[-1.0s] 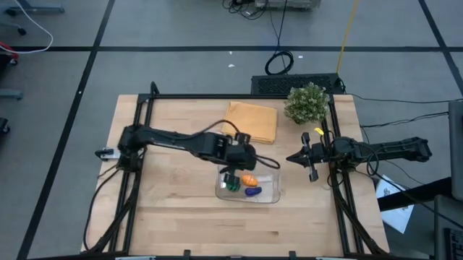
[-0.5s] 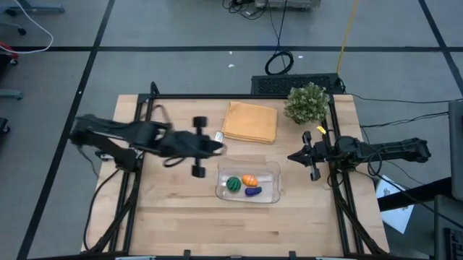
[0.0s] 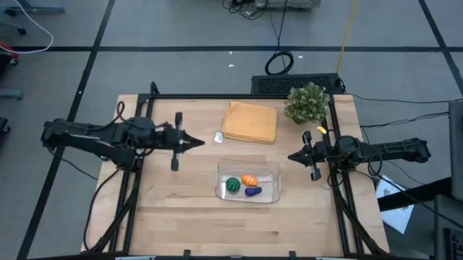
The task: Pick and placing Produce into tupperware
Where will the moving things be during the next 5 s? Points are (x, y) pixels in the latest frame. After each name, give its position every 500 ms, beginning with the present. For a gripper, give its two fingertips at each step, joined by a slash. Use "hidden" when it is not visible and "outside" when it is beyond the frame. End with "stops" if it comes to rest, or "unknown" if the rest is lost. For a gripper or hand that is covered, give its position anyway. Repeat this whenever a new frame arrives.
robot's left gripper: (205, 143)/(205, 143) (194, 137)/(194, 137) (190, 149)/(190, 149) (191, 148)/(191, 148) (189, 148)/(189, 148) (189, 152)/(189, 152) stops

